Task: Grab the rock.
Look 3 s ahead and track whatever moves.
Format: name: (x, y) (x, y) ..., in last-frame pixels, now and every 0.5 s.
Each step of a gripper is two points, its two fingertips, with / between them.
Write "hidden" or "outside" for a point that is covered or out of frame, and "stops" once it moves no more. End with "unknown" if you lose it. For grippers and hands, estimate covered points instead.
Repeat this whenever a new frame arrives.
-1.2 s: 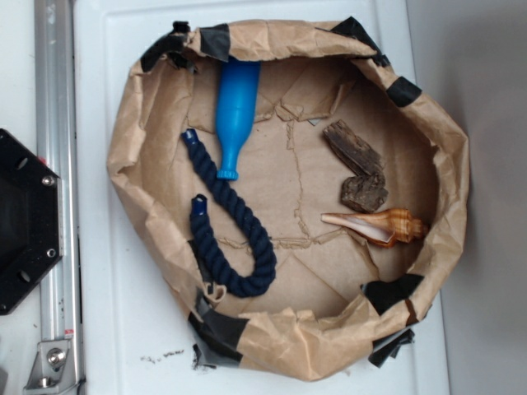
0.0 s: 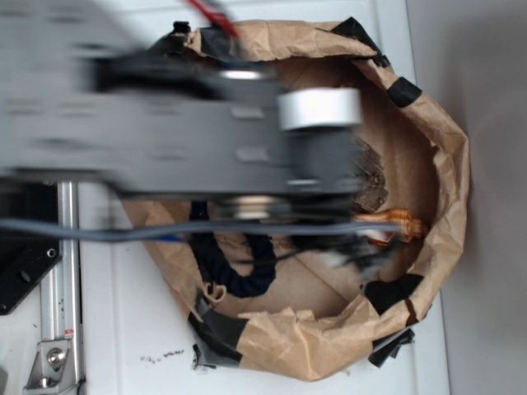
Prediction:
orange spiral seashell: (382, 226) (382, 226) (382, 226) (378, 226) (379, 232) (381, 240) (383, 248)
robot gripper: (333, 148)/(344, 245) (378, 145)/(388, 220) (367, 148)/(380, 217) (366, 153)/(382, 216) (359, 163)/(371, 220) (348, 174)/(355, 223) (338, 185)/(340, 227)

